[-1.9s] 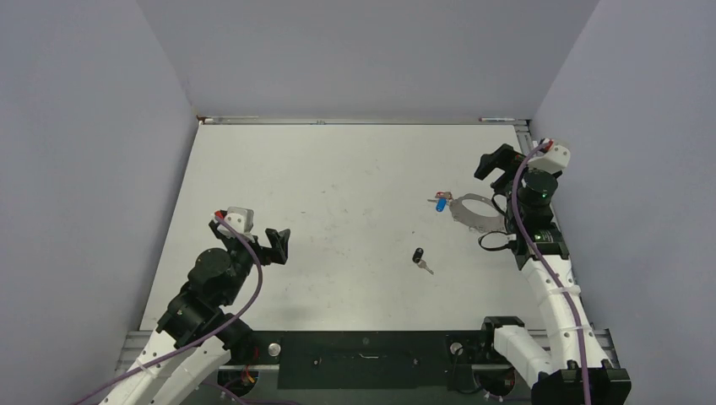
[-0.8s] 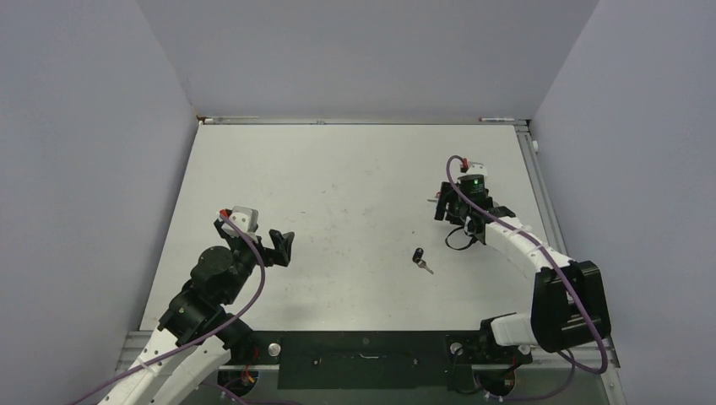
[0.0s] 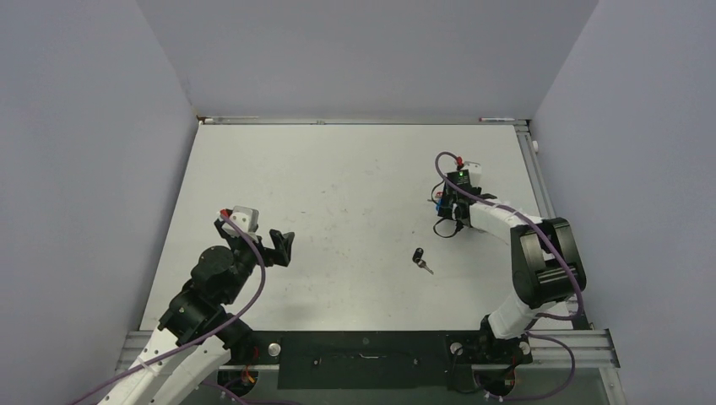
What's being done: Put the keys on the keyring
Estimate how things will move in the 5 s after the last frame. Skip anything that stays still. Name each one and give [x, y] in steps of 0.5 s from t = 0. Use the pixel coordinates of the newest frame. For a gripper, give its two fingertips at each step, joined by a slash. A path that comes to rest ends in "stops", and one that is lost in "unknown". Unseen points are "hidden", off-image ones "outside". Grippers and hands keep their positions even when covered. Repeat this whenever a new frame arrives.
large metal keyring plate with red and blue tagged keys: [477, 213] [477, 213] [477, 213] [464, 213] hidden [453, 215] [451, 215] [450, 215] [450, 215] [450, 215] [439, 208]
robot's right gripper: [448, 212]/[463, 215] [449, 212]/[457, 213] [450, 212]/[454, 213] [440, 209]/[443, 209] [426, 215]/[444, 218] [427, 210]/[440, 210] [433, 213]/[443, 211] [438, 214]/[444, 213] [441, 213]/[444, 212] [437, 209]/[440, 208] [426, 198]/[430, 198]

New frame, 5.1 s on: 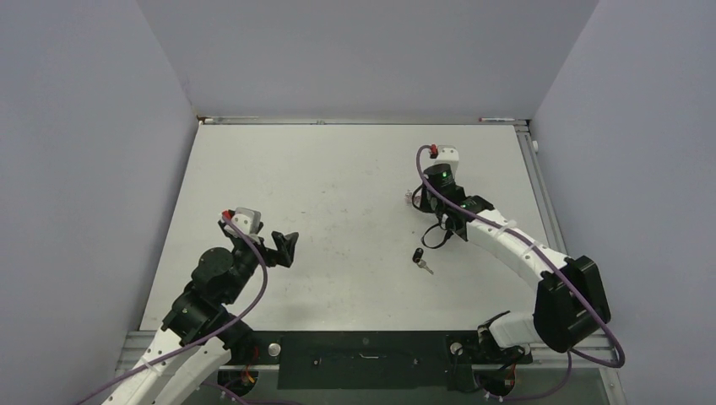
large metal keyring plate with red and blue tagged keys: [437, 207] [402, 209] [387, 211] [370, 222] [354, 237] [342, 254] [353, 262] [351, 256] [350, 251] [349, 245] [341, 246]
robot's left gripper: [261, 222]/[296, 232] [273, 219]/[306, 237] [292, 215]/[319, 247] [317, 213]/[337, 251] [329, 216]/[345, 256] [335, 223]/[349, 259] [342, 241]/[347, 255] [343, 248]/[344, 250] [342, 248]/[343, 251] [335, 242]/[336, 244] [330, 235]/[331, 237]
robot's right gripper: [425, 196]/[428, 196] [411, 189]/[414, 190] [390, 192]/[393, 193] [366, 203]/[369, 204] [353, 218]/[356, 217] [342, 235]/[345, 234] [337, 246]/[340, 244] [338, 246]/[341, 244] [326, 249]/[346, 238] [327, 237]/[348, 219] [354, 232]/[366, 212]

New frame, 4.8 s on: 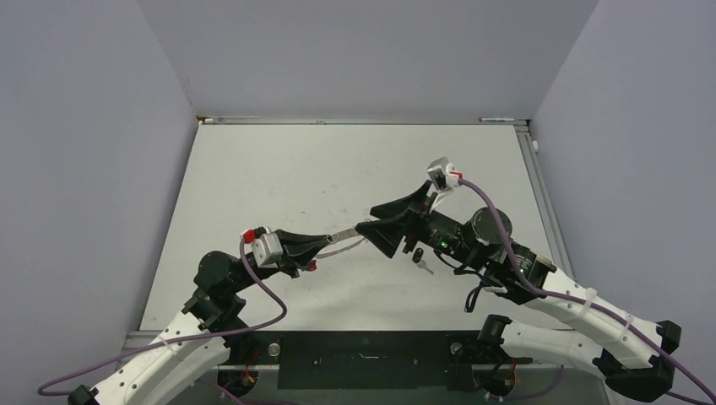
large metal keyring plate with red and blue tagged keys: [341, 241] [341, 257] [341, 272] [340, 282] [340, 288] [341, 293] [342, 295] [342, 297] [342, 297] [345, 294] [351, 295]
robot's left gripper: [330, 235]/[331, 237] [333, 242]/[334, 244] [335, 258]/[336, 260] [338, 266]/[338, 268] [338, 271]/[338, 273] [340, 275]/[340, 277] [340, 277]/[340, 279] [341, 278]/[341, 280] [340, 280]/[340, 282] [336, 278]/[335, 290] [333, 279]/[332, 289]
robot's right gripper: [355, 225]/[369, 209] [362, 257]/[372, 222] [343, 274]/[341, 249] [342, 275]/[339, 254] [343, 277]/[340, 255] [343, 279]/[340, 260] [342, 280]/[339, 262] [340, 277]/[338, 269] [339, 278]/[338, 274] [337, 278]/[337, 273] [343, 283]/[342, 278]

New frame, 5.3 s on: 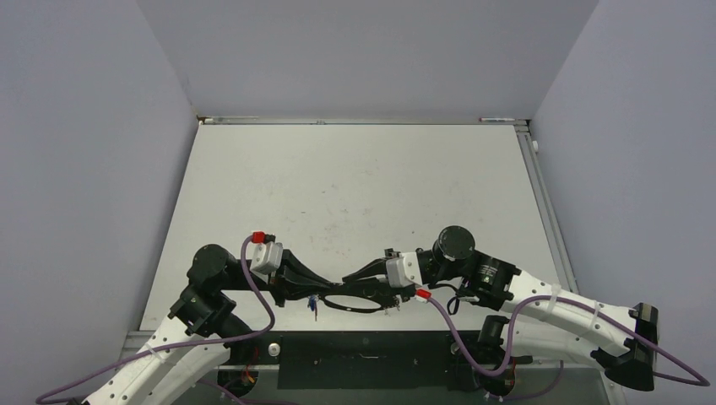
large metal keyring plate with red and blue tagged keys: [356, 298] [351, 312] [348, 319] [344, 316] [340, 310] [333, 300] [331, 293] [338, 291] [334, 286] [326, 282] [323, 280]
robot's left gripper: [333, 284]/[333, 287] [330, 297]/[330, 299] [326, 305]/[325, 307] [325, 297]/[324, 299] [325, 282]/[323, 297] [314, 269]/[315, 292] [318, 260]/[320, 273] [322, 261]/[323, 271] [316, 260]/[319, 273] [317, 261]/[319, 270] [320, 259]/[321, 264]
robot's right gripper: [343, 284]/[342, 279] [340, 297]/[338, 292] [330, 303]/[328, 298] [331, 301]/[329, 296] [328, 300]/[326, 295] [332, 281]/[331, 276] [335, 268]/[334, 263] [326, 269]/[326, 264] [323, 266]/[322, 261] stops

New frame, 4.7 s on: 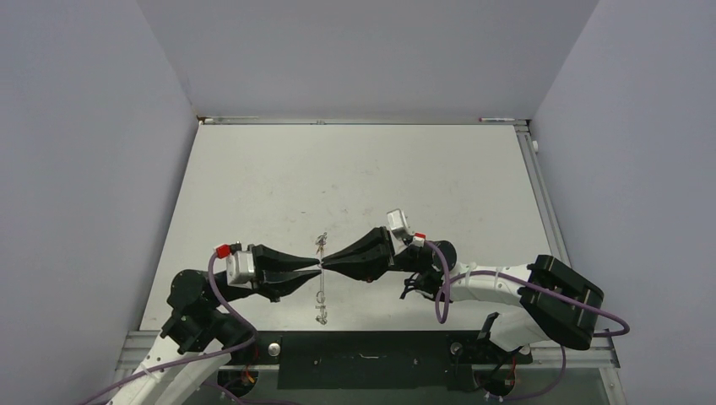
large metal keyring plate with red and blue tagged keys: [322, 281] [324, 280] [324, 281] [320, 280] [318, 275] [320, 276] [337, 278] [347, 273] stops
robot's left gripper: [319, 260]/[321, 268] [319, 258]/[320, 263] [316, 258]/[317, 262] [315, 259]/[316, 261] [313, 254]/[314, 257] [313, 252]/[313, 255] [310, 247]/[311, 250] [315, 238]/[322, 246] [314, 236]/[330, 238] [337, 236]/[352, 239] [341, 239]/[352, 242]
robot's right gripper: [322, 263]/[322, 259] [319, 260]/[318, 255] [316, 261]/[316, 257] [314, 261]/[314, 256] [315, 263]/[315, 252] [319, 262]/[322, 238] [321, 255]/[324, 235] [362, 225]/[375, 216] [390, 216]/[404, 213] [391, 223]/[405, 220] [395, 226]/[408, 222]

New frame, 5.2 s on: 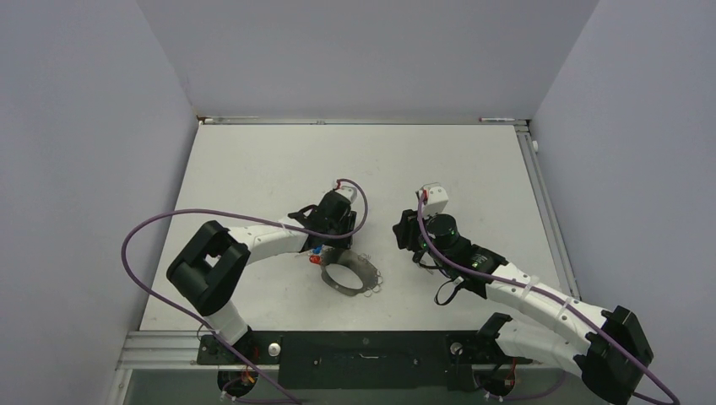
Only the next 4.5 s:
large metal keyring plate with red and blue tagged keys: [349, 271] [349, 271] [350, 270] [349, 264] [345, 260] [337, 261] stops
robot's left gripper: [340, 238]/[350, 241] [341, 242]/[347, 243] [345, 241]/[347, 242] [352, 231]/[354, 231] [340, 230]/[342, 231] [324, 237]/[326, 238] [325, 239]/[327, 240] [326, 241]/[328, 242] [325, 242]/[327, 243] [323, 246]/[325, 247]
robot's right gripper: [395, 227]/[409, 223] [395, 228]/[409, 224] [397, 228]/[410, 225] [393, 228]/[405, 222] [365, 249]/[379, 231] [345, 279]/[360, 257] [341, 266]/[357, 240] [336, 256]/[341, 244] [332, 257]/[334, 254] [332, 262]/[334, 259]

